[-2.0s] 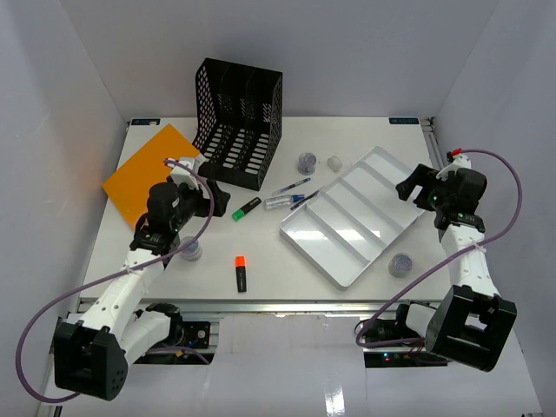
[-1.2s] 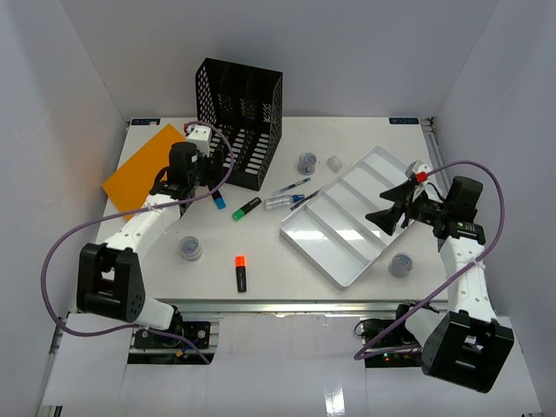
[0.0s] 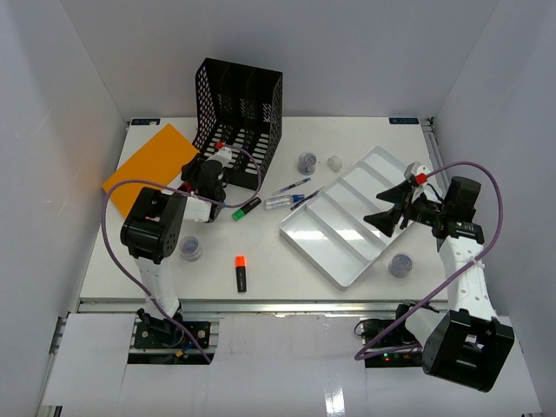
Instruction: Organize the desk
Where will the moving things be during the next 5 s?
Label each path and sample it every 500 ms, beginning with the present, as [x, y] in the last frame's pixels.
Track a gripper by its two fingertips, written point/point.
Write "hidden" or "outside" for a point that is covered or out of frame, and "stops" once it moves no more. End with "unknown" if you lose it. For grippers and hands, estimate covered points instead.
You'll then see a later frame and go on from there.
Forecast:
orange folder: [151, 174] [148, 171] [153, 160] [167, 144] [180, 120] [195, 108] [202, 101] [198, 98] [197, 104] stops
robot's left gripper: [182, 166]/[193, 170] [178, 166]/[180, 167] [156, 133]/[158, 132] [161, 127]/[164, 127] [170, 104]/[172, 104] [180, 81]/[183, 82] [188, 72]/[190, 73] [182, 72]/[185, 73] [171, 92]/[184, 94] [166, 77]/[187, 80] [176, 99]/[190, 99]

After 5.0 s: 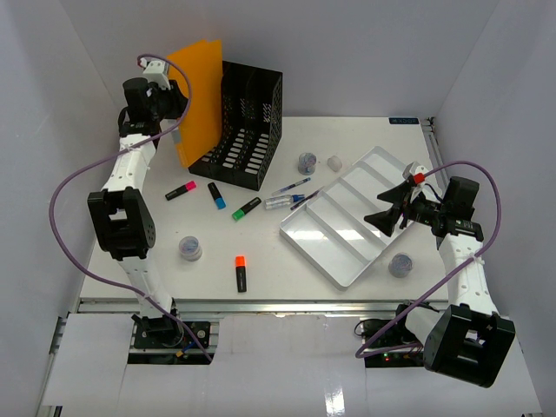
orange folder: [195, 102] [193, 97] [184, 84] [188, 90] [188, 91] [186, 96] [192, 103] [195, 102] [197, 99] [197, 103] [198, 108]
robot's left gripper: [178, 100]/[188, 100] [183, 101]/[187, 101] [177, 91]/[180, 92] [184, 103]/[187, 104] [184, 101]/[187, 102] [181, 107]/[193, 112] [182, 117]/[193, 120] [182, 113]/[189, 115] [184, 108]/[184, 108] [186, 110]/[186, 110] [183, 117]/[183, 117]

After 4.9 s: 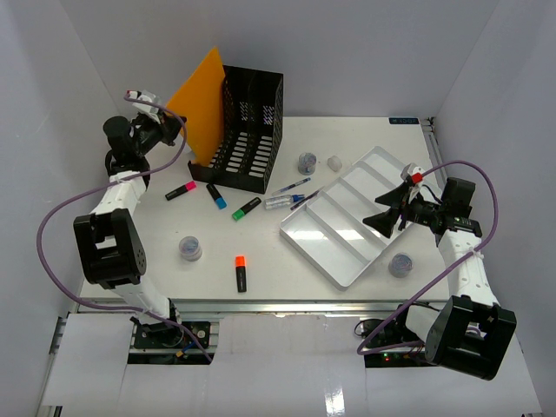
clear jar of paper clips: [307, 163] [307, 163] [307, 163] [307, 163] [307, 163] [307, 163] [307, 163] [312, 161] [354, 146] [385, 147] [382, 161]
robot's left gripper: [185, 117]/[185, 117] [177, 116]/[189, 121] [152, 100]/[178, 104] [167, 163]/[189, 160] [179, 196]/[200, 193] [177, 199]/[199, 196] stops
robot's right gripper: [363, 218]/[375, 199] [363, 219]/[375, 200] [361, 219]/[373, 200] [338, 216]/[345, 193] [290, 169]/[308, 154] [297, 161]/[318, 150] [298, 163]/[320, 155] [299, 164]/[314, 158] [316, 152]/[330, 147] [379, 146]/[395, 145] [376, 156]/[393, 156]

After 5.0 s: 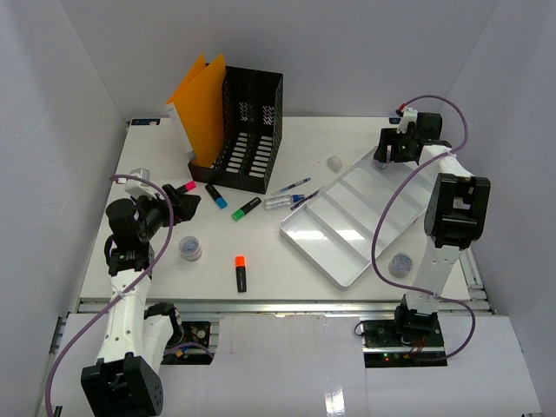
clear jar of paper clips: [190, 248] [190, 248] [190, 248] [190, 249] [195, 248] [239, 223] [257, 222] [263, 222] [265, 222] [277, 222] [358, 184]
robot's left gripper: [176, 200]/[198, 196] [172, 217]/[189, 205] [168, 245]/[187, 226] [180, 255]/[202, 240] [186, 252]/[203, 240] [236, 224]/[244, 219] [259, 223]/[260, 220] [263, 221]/[263, 218] [264, 222]/[264, 219] [258, 203]/[261, 200] [217, 194]/[236, 193]
robot's right gripper: [375, 157]/[394, 156] [363, 167]/[383, 160] [343, 192]/[355, 178] [342, 194]/[353, 180] [339, 199]/[348, 183] [308, 259]/[298, 231] [271, 238]/[273, 209] [264, 240]/[264, 211] [264, 236]/[263, 215] [281, 233]/[281, 213] [357, 193]/[369, 180]

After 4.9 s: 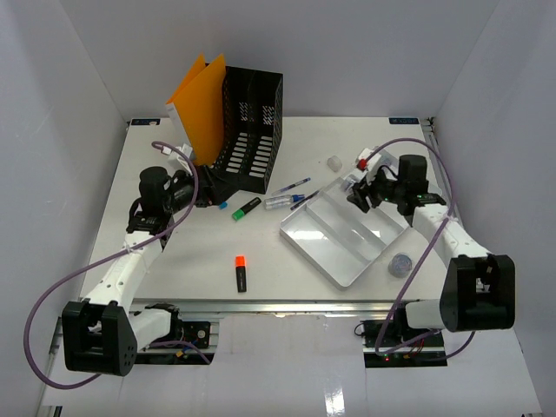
clear jar of paper clips: [354, 186] [387, 169] [400, 175] stops
clear jar of paper clips: [400, 265] [400, 265] [400, 265] [400, 265] [400, 265] [402, 262] [403, 258] [403, 254] [403, 251] [405, 248] [405, 245]
robot's left gripper: [220, 187]/[238, 187] [209, 207]/[230, 206] stops
robot's right gripper: [346, 198]/[357, 183] [381, 173]/[396, 164] [396, 177]/[411, 168] [391, 181]/[411, 168] [394, 250]/[409, 230] [397, 277]/[409, 257] [396, 269]/[411, 248] [398, 258]/[413, 236] [396, 264]/[413, 245] [399, 258]/[416, 239] [402, 256]/[419, 237]

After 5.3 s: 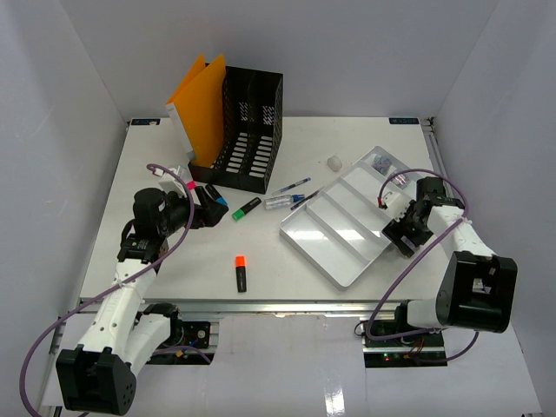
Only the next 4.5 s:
clear jar of paper clips: [406, 243] [401, 246] [401, 223] [409, 191] [415, 185] [415, 189] hidden hidden hidden hidden
orange-capped black highlighter: [241, 274] [241, 274] [241, 274] [241, 274] [241, 274] [241, 274] [241, 274] [241, 274] [246, 274] [256, 270]
robot's left gripper: [204, 207]/[227, 207] [205, 208]/[227, 208] [205, 208]/[227, 208] [206, 209]/[227, 209] [206, 210]/[228, 210] [211, 212]/[232, 212] [224, 237]/[243, 234] [227, 272]/[254, 269] [241, 272]/[255, 272] [251, 269]/[259, 269]
robot's right gripper: [404, 253]/[422, 234] [396, 261]/[406, 248] [394, 229]/[406, 215] [400, 192]/[417, 186] [407, 189]/[428, 184] [391, 181]/[414, 170] [327, 222]/[335, 201] [331, 220]/[340, 198] [334, 218]/[345, 197] [336, 217]/[347, 196]

